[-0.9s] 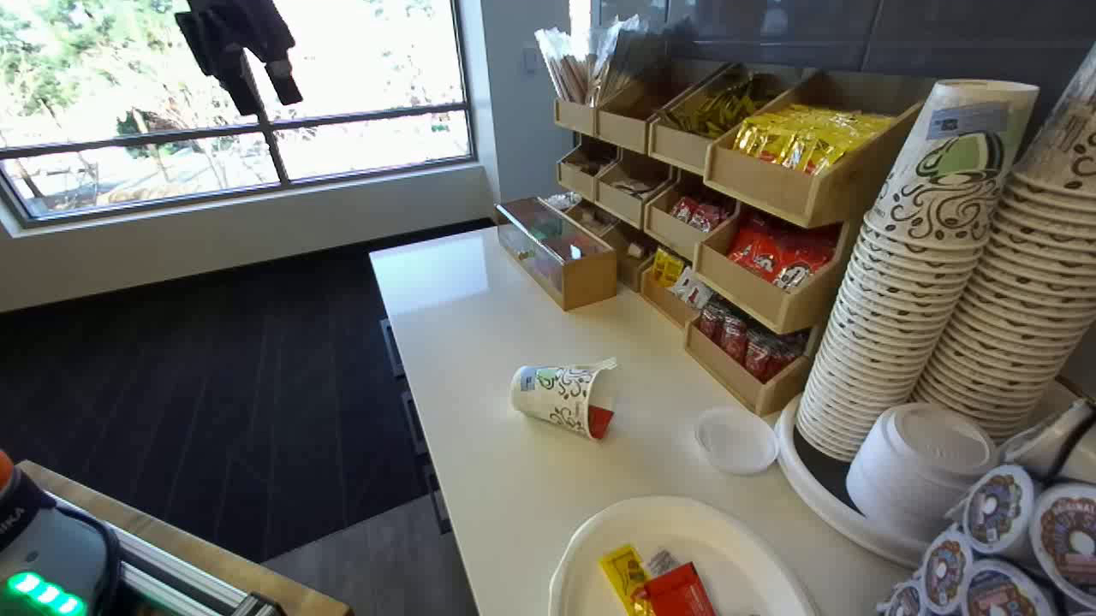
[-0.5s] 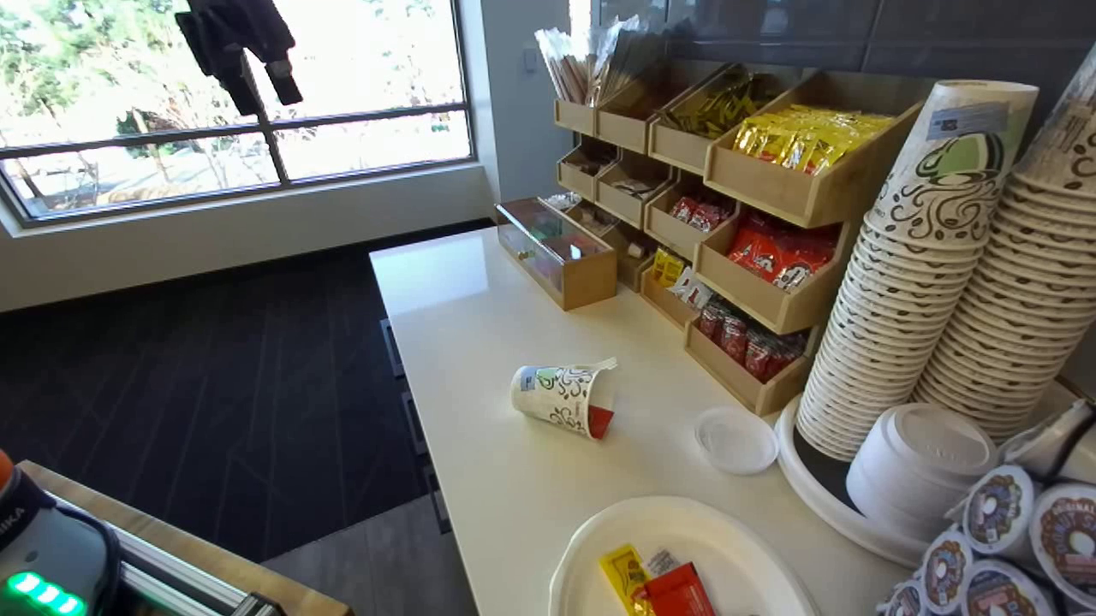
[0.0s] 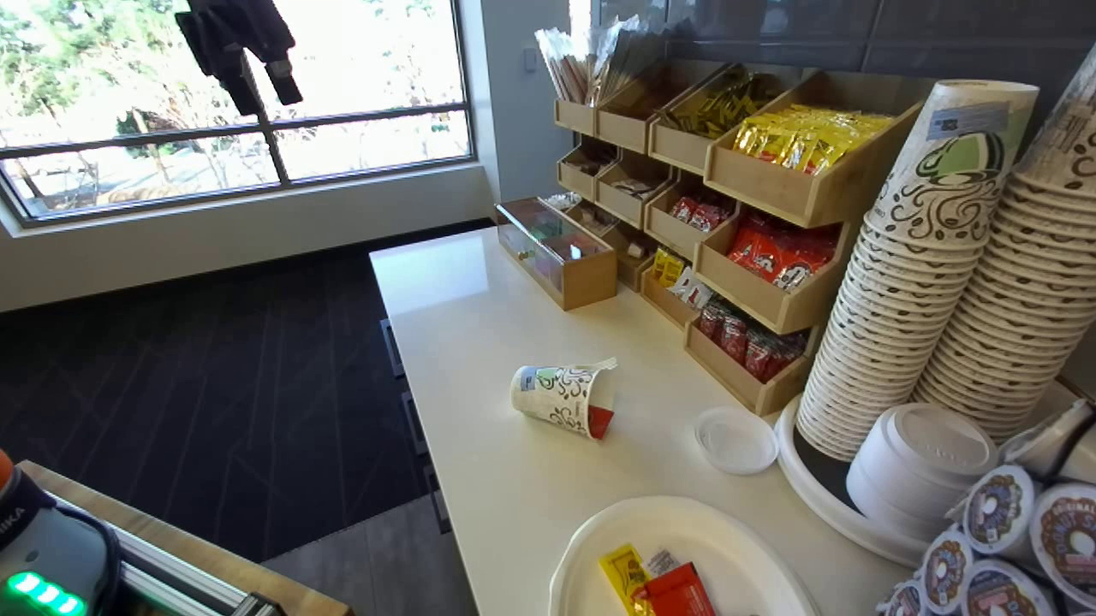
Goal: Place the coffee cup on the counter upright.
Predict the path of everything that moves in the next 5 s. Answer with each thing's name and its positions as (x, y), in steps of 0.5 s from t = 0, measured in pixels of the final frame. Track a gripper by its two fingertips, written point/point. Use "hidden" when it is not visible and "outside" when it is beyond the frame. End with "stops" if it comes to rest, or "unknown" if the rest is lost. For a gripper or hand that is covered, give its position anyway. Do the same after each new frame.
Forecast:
gripper: (296, 104)/(256, 115) (341, 111)/(292, 112) (396, 199)/(330, 169) (462, 260)/(402, 209) (541, 300)/(485, 247) (542, 300)/(486, 247) (550, 346)/(494, 296) (582, 374)/(525, 325) (607, 389)/(551, 341) (598, 400)/(554, 359) (572, 391)/(555, 372)

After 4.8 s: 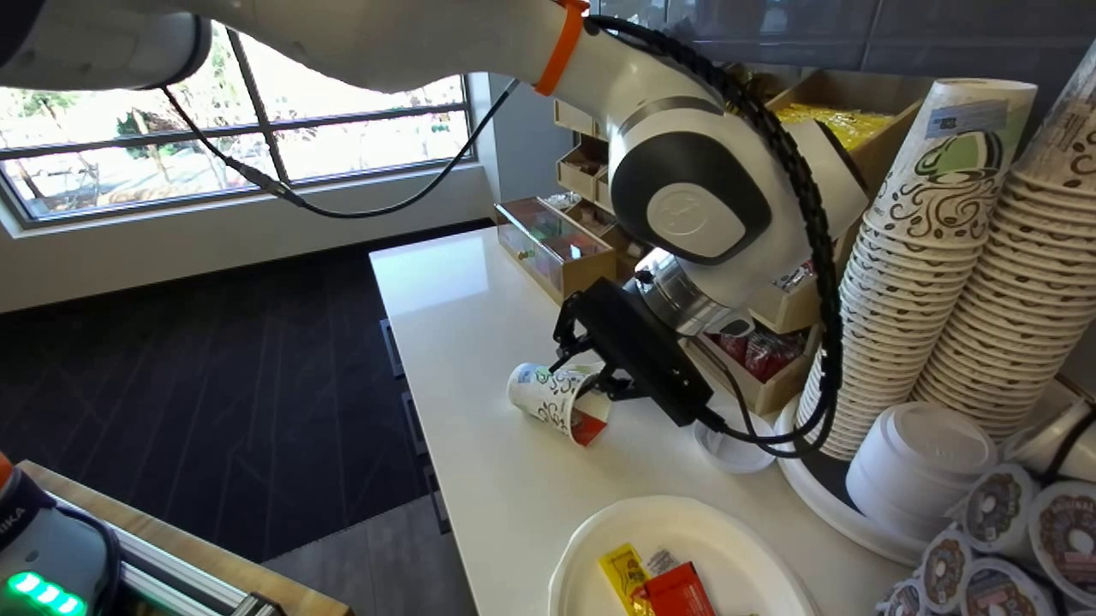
patterned paper coffee cup: (558, 400) (560, 396) (602, 390) (648, 384) (629, 384) (605, 384) (582, 382) (577, 396) stops
red sauce packet: (584, 428) (576, 409) (617, 406) (661, 406) (644, 400) (622, 394) hidden hidden hidden hidden hidden
gripper: (578, 394)/(555, 369) (558, 374)/(555, 370) (575, 355)/(573, 353) (627, 357)/(625, 355) (615, 377)/(613, 375) (582, 363)/(580, 362) (559, 360)/(558, 360) (554, 356)/(525, 349) (543, 300)/(493, 271) (607, 246)/(547, 202) (676, 256)/(617, 215)

